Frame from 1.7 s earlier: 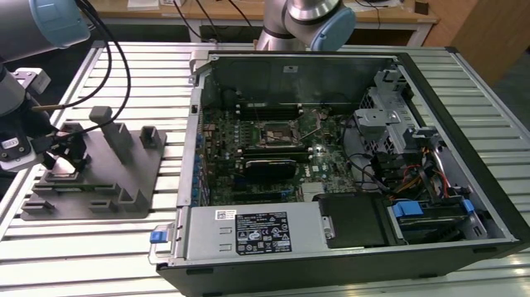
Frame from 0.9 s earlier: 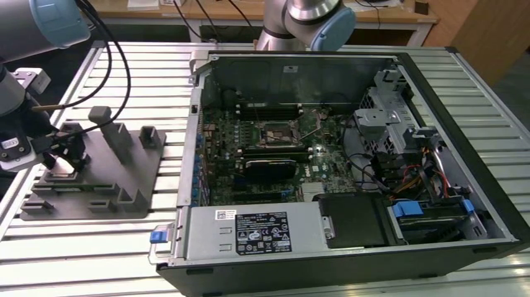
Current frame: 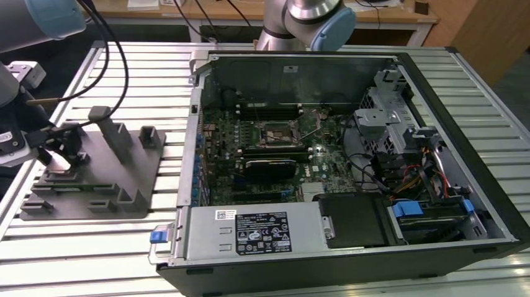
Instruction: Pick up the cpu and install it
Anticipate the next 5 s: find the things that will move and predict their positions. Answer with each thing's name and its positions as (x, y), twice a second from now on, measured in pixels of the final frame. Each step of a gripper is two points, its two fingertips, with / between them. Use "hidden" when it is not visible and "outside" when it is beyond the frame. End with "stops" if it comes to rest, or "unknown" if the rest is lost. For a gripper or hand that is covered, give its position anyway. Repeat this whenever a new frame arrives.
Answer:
silver CPU chip: (60, 163) (58, 161) (56, 159) (54, 157) (51, 155) (48, 151) (44, 148) (40, 144) (36, 139) (32, 136) (29, 133)
gripper: (76, 162)/(53, 161) (74, 160)/(51, 159) (73, 159)/(50, 158) (71, 157)/(48, 156) (69, 154)/(45, 154) (66, 151)/(42, 150) (63, 147)/(38, 146) (59, 142)/(34, 142) (56, 138)/(30, 138) (52, 135)/(26, 134) (50, 132)/(23, 131)

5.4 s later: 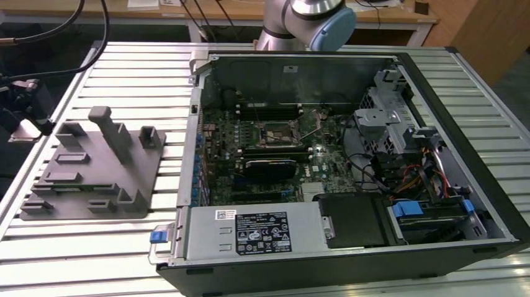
silver CPU chip: (27, 130) (23, 128) (20, 125) (17, 122) (15, 119) (12, 116) (8, 112) (4, 107) (1, 101) (0, 97) hidden
gripper: (48, 130)/(21, 129) (46, 127)/(19, 127) (43, 124)/(16, 124) (41, 121)/(13, 121) (39, 119)/(11, 118) (36, 116)/(8, 115) (33, 112)/(4, 111) (29, 107)/outside (25, 102)/outside (19, 96)/outside (15, 91)/outside

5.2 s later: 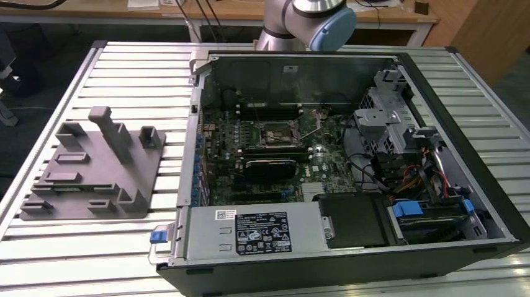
silver CPU chip: hidden hidden hidden hidden hidden hidden (8, 80) (20, 80) (32, 79) (44, 79) (57, 78)
gripper: (13, 88)/outside (8, 83)/outside (6, 81)/outside (7, 81)/outside (13, 81)/outside (24, 81)/outside (36, 81)/(3, 80) (48, 80)/(15, 80) (58, 80)/(26, 79) (69, 80)/(37, 79) (80, 80)/(48, 79)

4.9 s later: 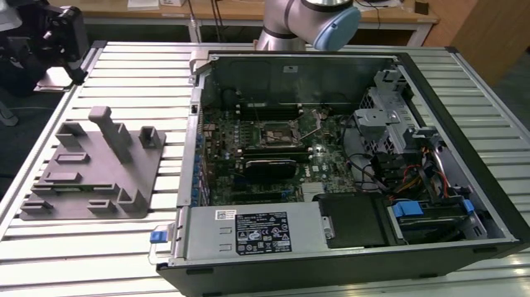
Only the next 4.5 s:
silver CPU chip: (55, 78) (67, 78) (79, 77) (91, 77) (104, 76) (118, 75) (129, 75) (139, 74) (149, 74) (160, 74)
gripper: (78, 80)/(46, 79) (88, 80)/(57, 79) (100, 79)/(69, 78) (114, 79)/(82, 78) (127, 78)/(96, 77) (139, 78)/(108, 77) (150, 77)/(119, 76) (159, 76)/(129, 75) (169, 76)/(138, 75) (178, 76)/(148, 75)

